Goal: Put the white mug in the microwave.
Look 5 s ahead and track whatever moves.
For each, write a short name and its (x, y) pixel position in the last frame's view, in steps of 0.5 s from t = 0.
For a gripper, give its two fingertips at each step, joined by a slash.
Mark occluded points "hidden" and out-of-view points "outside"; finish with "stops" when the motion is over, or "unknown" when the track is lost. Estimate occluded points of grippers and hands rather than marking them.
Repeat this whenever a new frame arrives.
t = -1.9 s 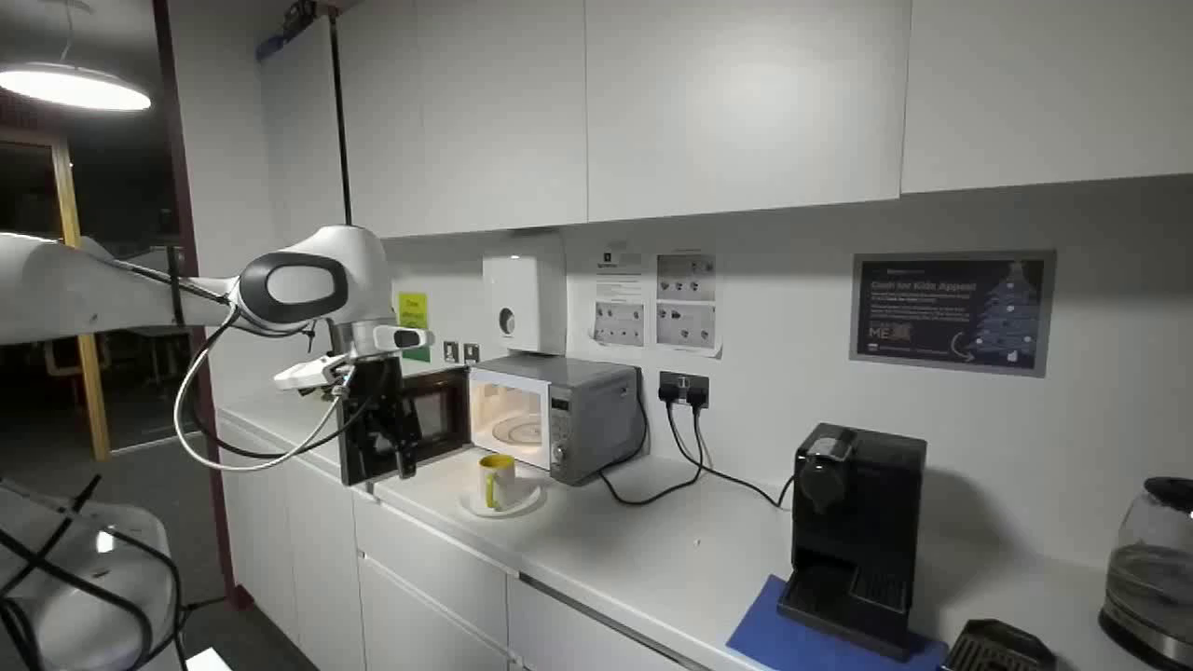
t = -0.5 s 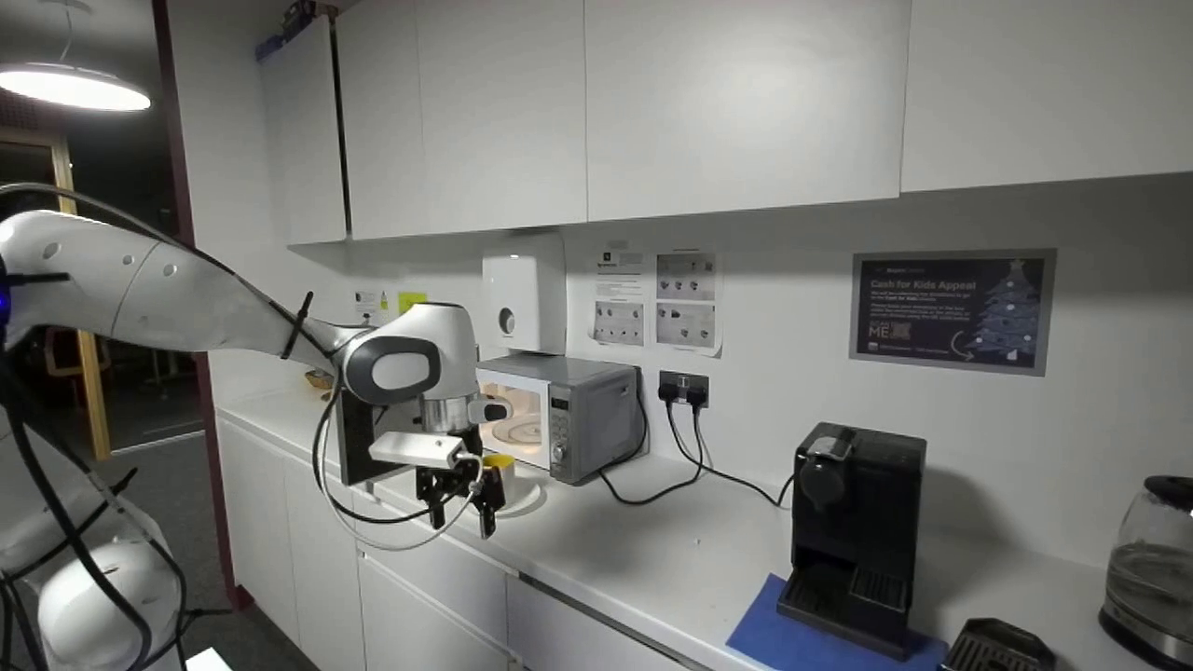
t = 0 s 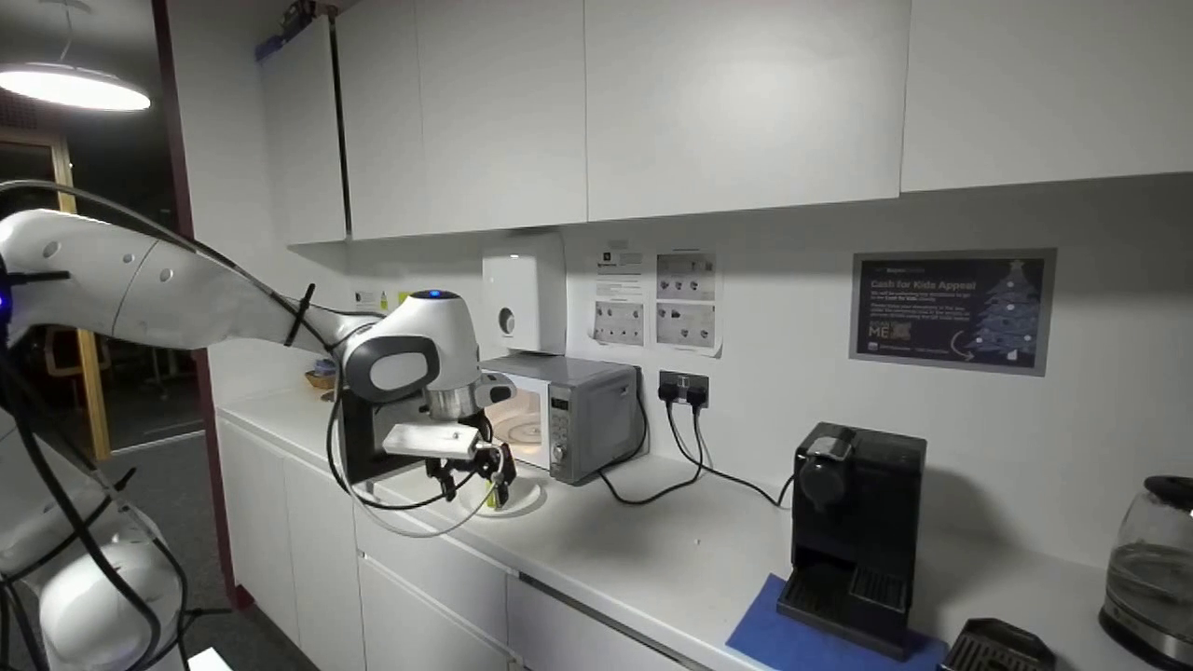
gripper: (502, 506)/(455, 501) (502, 498)/(455, 494) (509, 500)/(463, 497) (520, 508)/(476, 504) (523, 509)/(480, 503) (523, 511)/(481, 509) (527, 508)/(487, 510) (522, 495)/(483, 498) (522, 490)/(484, 495) (513, 489)/(476, 493) (513, 482)/(478, 484)

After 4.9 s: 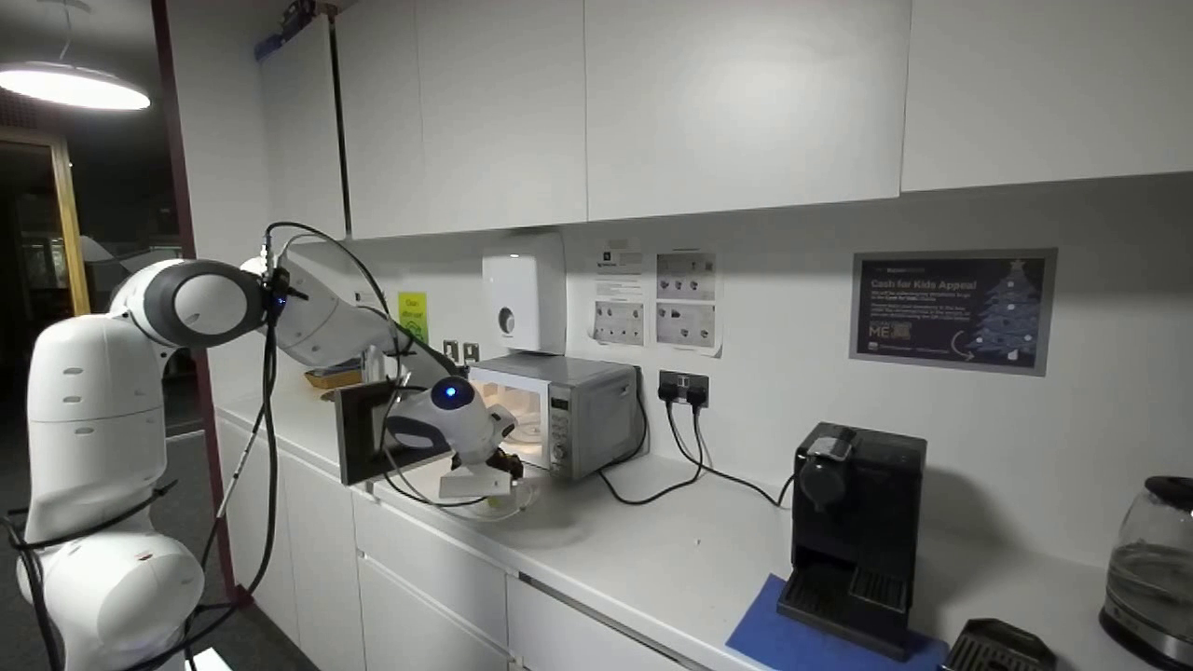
white mug with yellow interior: (500, 485) (501, 485) (501, 485) (501, 485) (497, 478) (491, 458) (494, 443) stops
gripper: (514, 484)/(477, 487) (508, 480)/(485, 481) (501, 481)/(494, 482) (501, 481)/(494, 481) (495, 474)/(488, 475) (491, 455)/(485, 456) (494, 433)/(488, 434) stops

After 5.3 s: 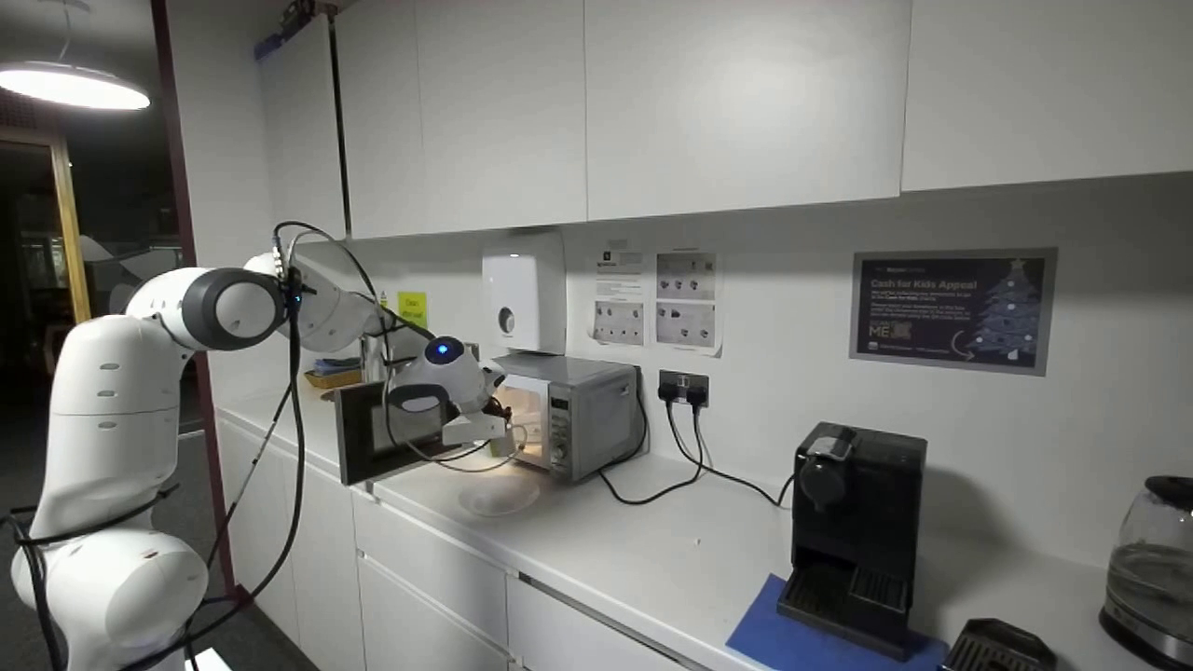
white mug with yellow interior: (501, 434) (511, 423) (515, 425) (515, 426) (515, 427) (516, 426) (517, 425) (518, 424) stops
gripper: (499, 434)/(493, 435) (507, 421)/(501, 422) (512, 423)/(506, 424) (513, 424)/(507, 424) (509, 428)/(503, 427) (512, 425)/(506, 425) (516, 422)/(510, 423) (519, 421)/(514, 422) stops

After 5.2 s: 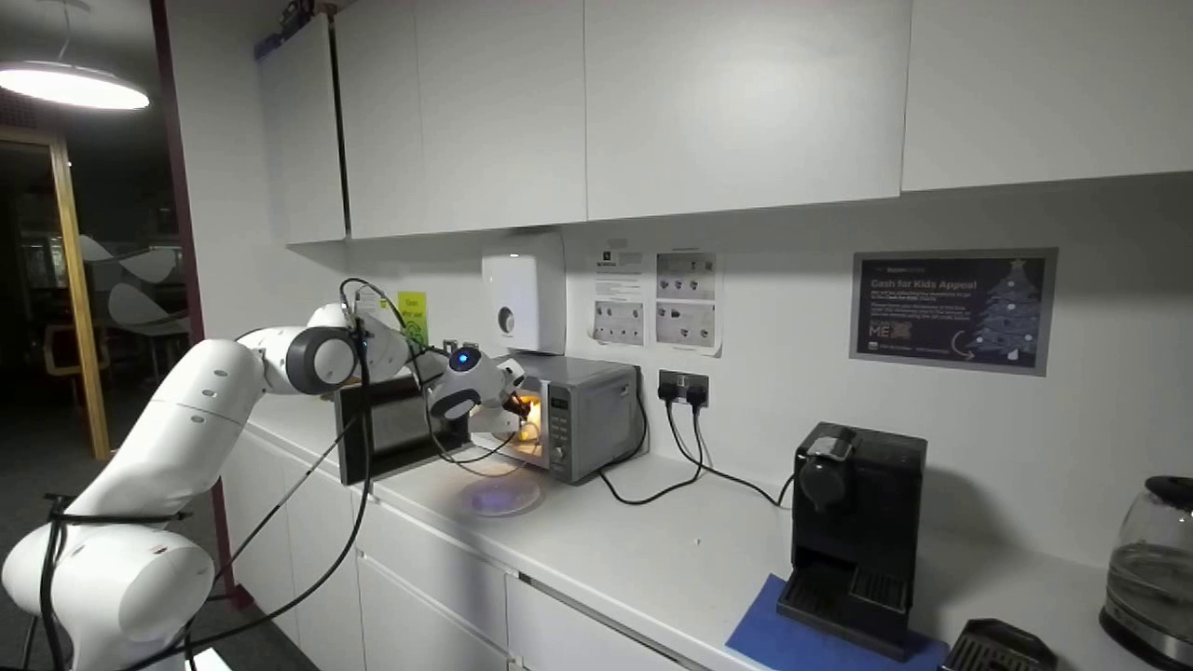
gripper: (526, 419)/(520, 420) (523, 418)/(518, 418) (524, 416)/(518, 416) (531, 412)/(509, 412) (527, 413)/(512, 413) (525, 419)/(504, 419) (519, 422)/(500, 422) (513, 426)/(493, 428) (499, 426)/(475, 430) (490, 421)/(458, 428) (474, 411)/(439, 416)

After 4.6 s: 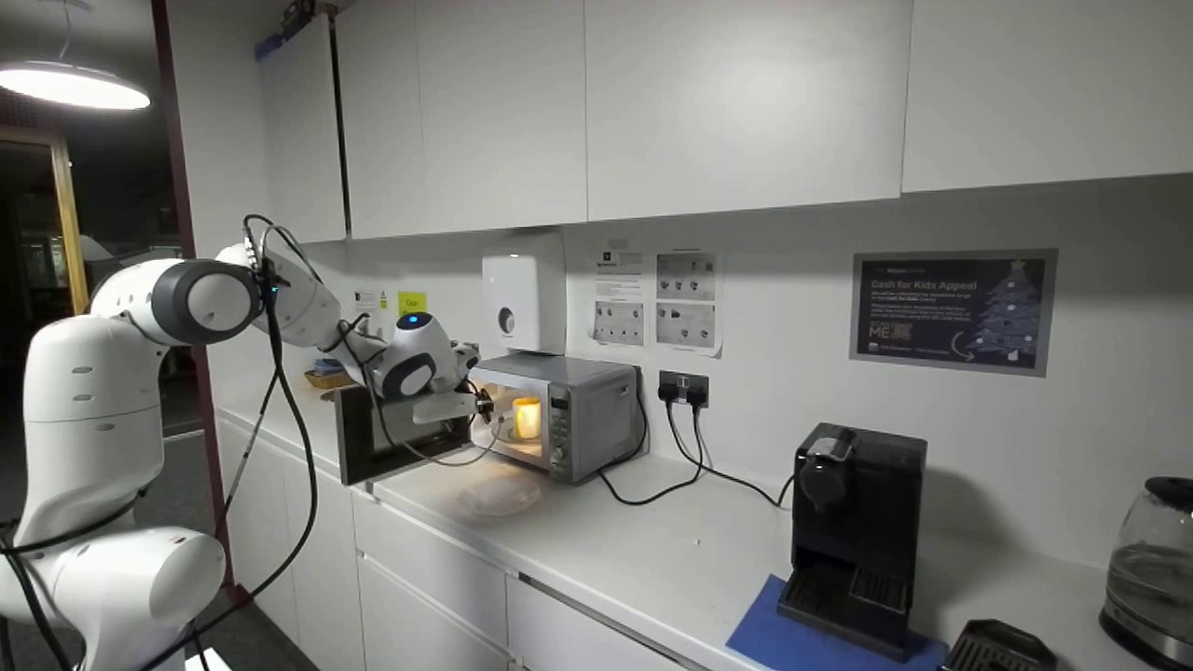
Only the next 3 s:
gripper: (489, 421)/(455, 428) (470, 409)/(434, 412) (448, 399)/(413, 397) (434, 413)/(403, 405) (426, 427)/(396, 416) (426, 437)/(396, 426) (426, 436)/(397, 426)

